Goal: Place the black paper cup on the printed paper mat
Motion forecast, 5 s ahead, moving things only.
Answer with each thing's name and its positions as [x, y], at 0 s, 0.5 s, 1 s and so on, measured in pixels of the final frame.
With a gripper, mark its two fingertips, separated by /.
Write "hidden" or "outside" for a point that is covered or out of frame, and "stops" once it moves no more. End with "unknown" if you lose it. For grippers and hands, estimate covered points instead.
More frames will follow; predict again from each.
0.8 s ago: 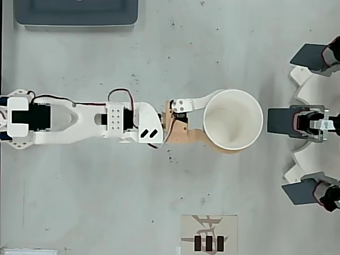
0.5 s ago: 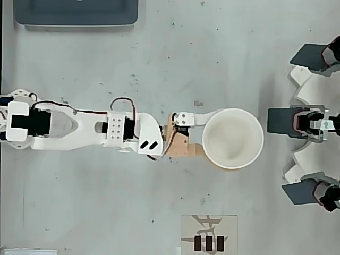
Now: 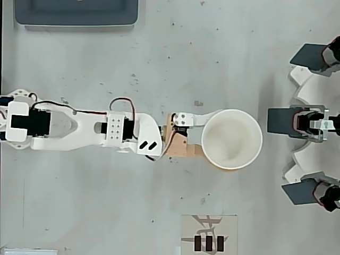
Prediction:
black paper cup with white interior: [231, 139] [218, 139] [197, 138] [175, 150] [150, 174] [158, 203] [166, 233] [181, 247] [200, 250] [210, 251] [211, 250]
gripper: [232, 144]/[233, 138] [220, 143]/[220, 138] [200, 141]/[200, 136] [179, 154]/[180, 149] [153, 178]/[155, 173] [149, 209]/[151, 205] [160, 241]/[163, 237] outside/[186, 254] outside outside outside

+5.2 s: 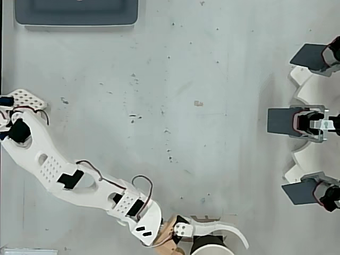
gripper: outside/[225, 253] outside/[221, 246] outside/[204, 241] [158, 254]/[187, 220] [161, 211]/[177, 179] [169, 156]/[173, 132] [176, 131]/[177, 115] [198, 126]/[198, 111] [217, 127]/[217, 117] [227, 125]/[228, 120] [230, 125]/[230, 121]

